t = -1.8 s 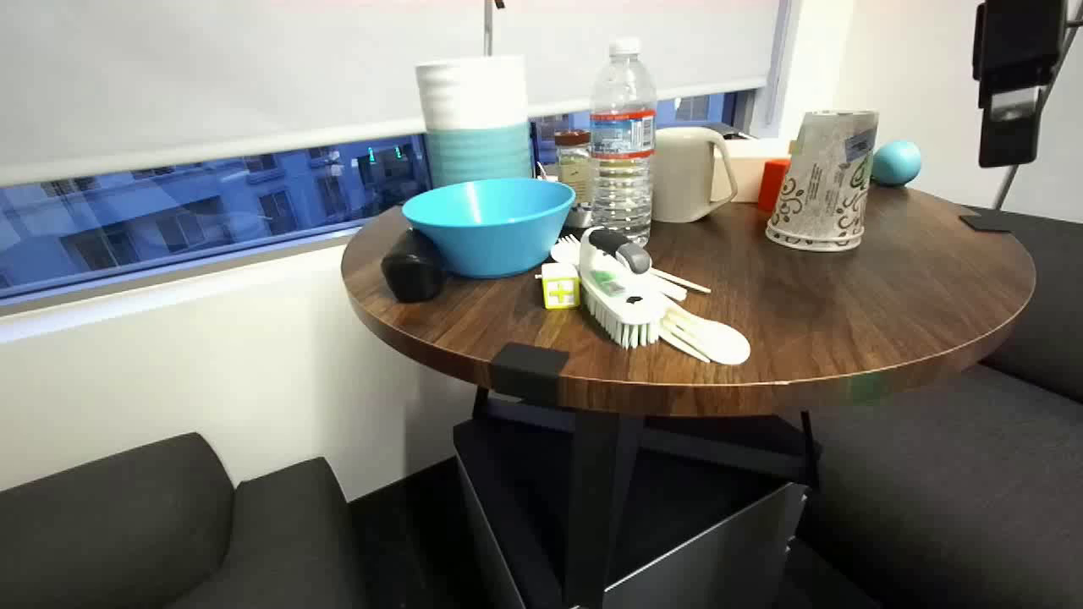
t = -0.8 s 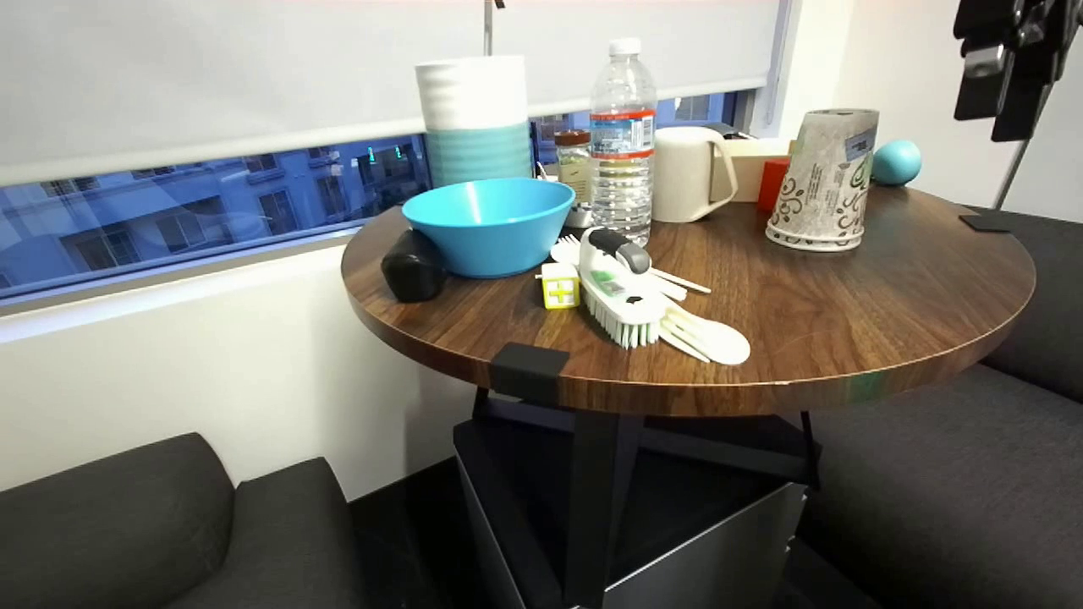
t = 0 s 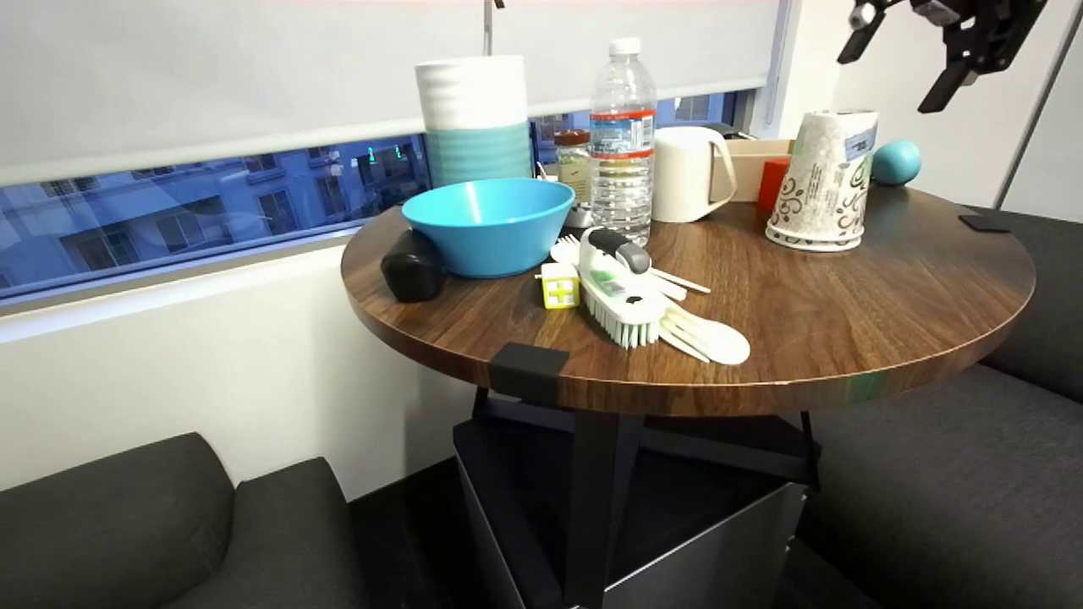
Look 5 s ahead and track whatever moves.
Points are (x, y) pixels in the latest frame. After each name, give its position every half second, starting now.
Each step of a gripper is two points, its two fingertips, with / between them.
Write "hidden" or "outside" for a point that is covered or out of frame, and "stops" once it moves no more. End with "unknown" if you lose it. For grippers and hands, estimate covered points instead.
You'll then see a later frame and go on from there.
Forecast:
patterned paper cup: (822, 181) (822, 181) (822, 181) (821, 181) (807, 182) (793, 183) (791, 183) (791, 183) (790, 182) (777, 179) (789, 177)
gripper: (929, 110)/(852, 65) (890, 124)/(805, 91) (894, 141)/(810, 109) (898, 159)/(810, 131) (871, 156)/(788, 135) (844, 160)/(791, 149) (851, 157)/(790, 145) (862, 143)/(775, 132) (836, 152)/(774, 144) (821, 148)/(754, 134) (834, 167)/(759, 144)

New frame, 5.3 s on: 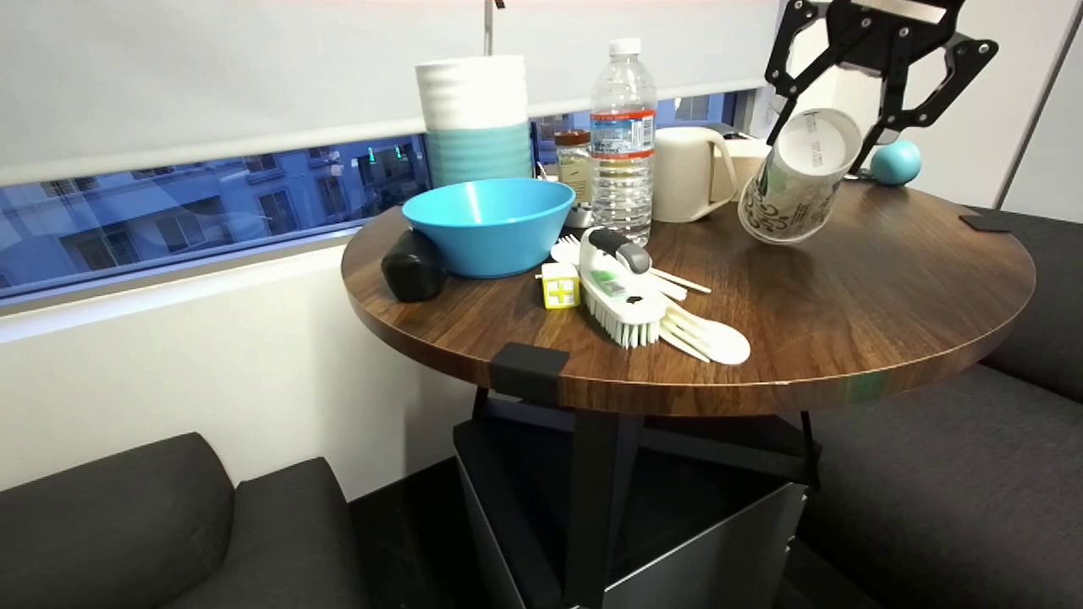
patterned paper cup: (797, 176) (807, 178) (800, 205) (794, 204) (787, 203) (791, 203) (798, 203) (800, 184) (826, 151) (852, 146) (849, 159)
gripper: (844, 171)/(774, 147) (850, 176)/(780, 152) (891, 160)/(800, 126) (924, 166)/(840, 129) (891, 170)/(815, 137) (887, 182)/(805, 161) (870, 194)/(818, 186) (836, 186)/(830, 185) (869, 144)/(865, 144) (899, 127)/(894, 127) (888, 132)/(884, 131)

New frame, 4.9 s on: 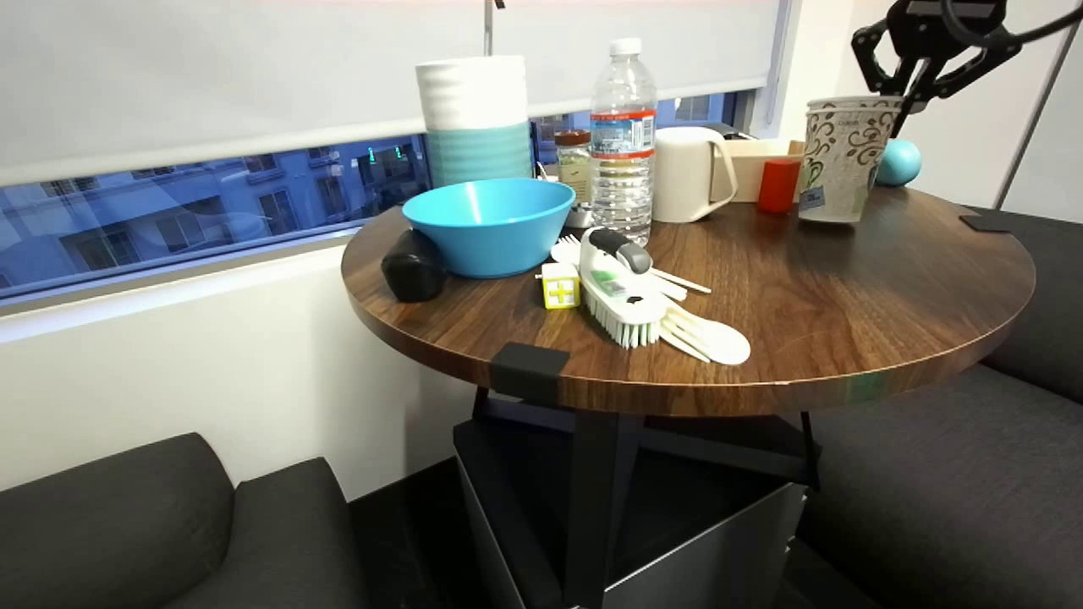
gripper: (888, 134)/(883, 133) (918, 120)/(884, 117) (949, 72)/(868, 54) (896, 40)/outside (862, 73)/(784, 32) (858, 115)/(779, 81) (810, 139)/(748, 115) (773, 149)/(732, 135) (748, 160)/(719, 151) (730, 176)/(713, 170) (733, 171)/(711, 164)

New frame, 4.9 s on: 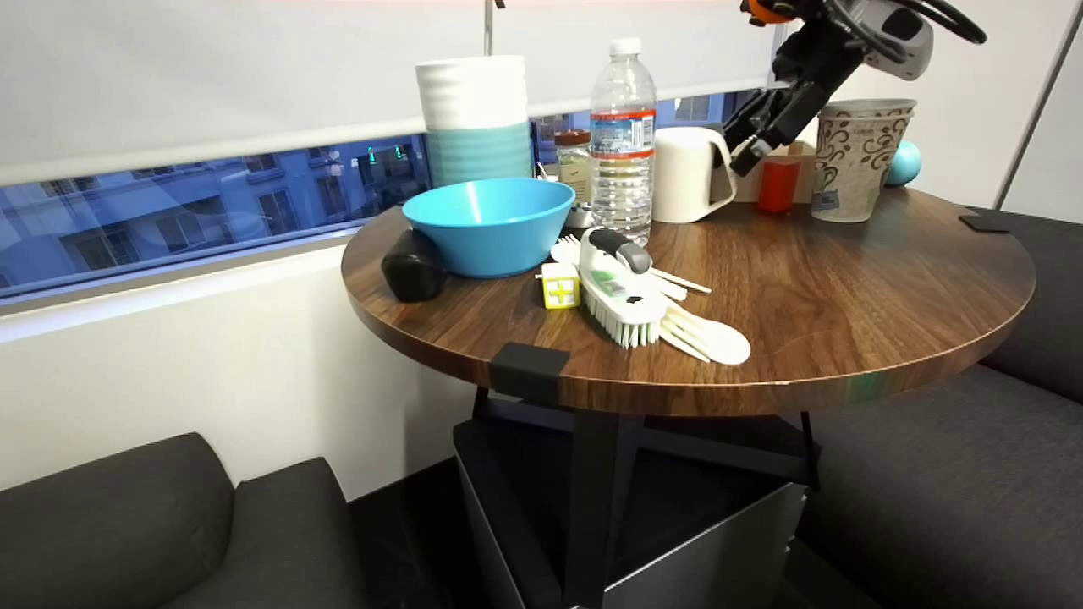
white mug: (689, 174) (689, 174) (685, 173) (688, 171) (709, 158) (733, 157) (741, 149) (730, 157) (731, 181) (723, 202) (722, 208)
gripper: (734, 172)/(712, 165) (721, 175)/(707, 170) (716, 174)/(711, 172) (718, 171)/(714, 168) (746, 151)/(737, 145) (772, 152)/(759, 141) (780, 143)/(765, 128) (760, 137)/(745, 122) (761, 160)/(742, 149) (764, 187)/(718, 168) (767, 188)/(688, 152)

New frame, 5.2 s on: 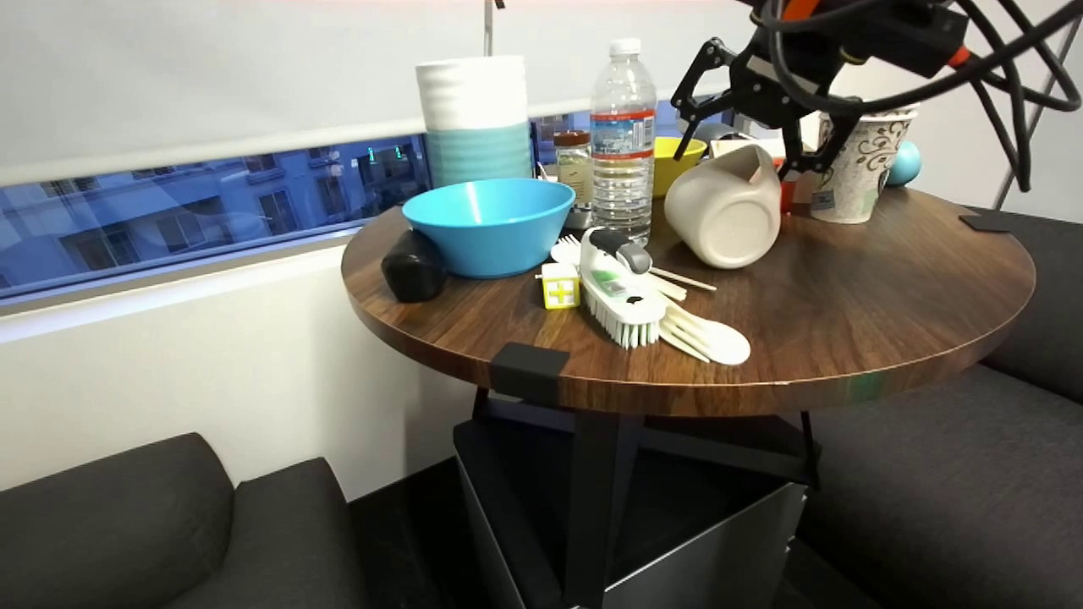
patterned paper cup: (860, 159) (860, 159) (860, 159) (860, 159) (860, 159) (860, 159) (866, 156) (925, 161) stops
white mug: (724, 208) (708, 211) (699, 214) (700, 216) (702, 217) (704, 217) (736, 220) (792, 227) stops
gripper: (758, 196)/(681, 158) (739, 212)/(668, 175) (739, 212)/(673, 177) (753, 210)/(683, 181) (755, 208)/(684, 180) (758, 210)/(687, 182) (831, 194)/(754, 175) (891, 146)/(821, 130) (881, 150)/(813, 134) (908, 147)/(838, 133) (949, 112)/(875, 97)

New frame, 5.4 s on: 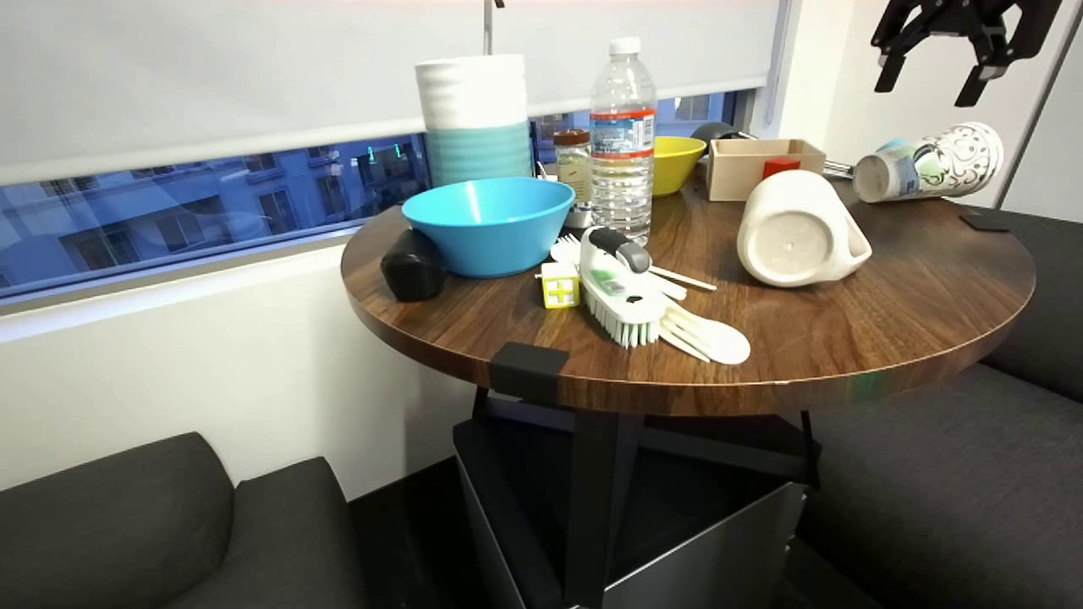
patterned paper cup: (931, 166) (931, 166) (931, 166) (931, 166) (930, 166) (925, 164) (897, 142) (901, 118) (905, 93) stops
gripper: (960, 105)/(887, 92) (1016, 89)/(941, 81) (1038, 108)/(975, 103) (1012, 125)/(980, 120) (978, 143)/(966, 139) (967, 148)/(963, 146) (953, 131)/(952, 130) (955, 93)/(954, 92) (964, 77)/(963, 77) (996, 69)/(994, 68) (938, 80)/(935, 79)

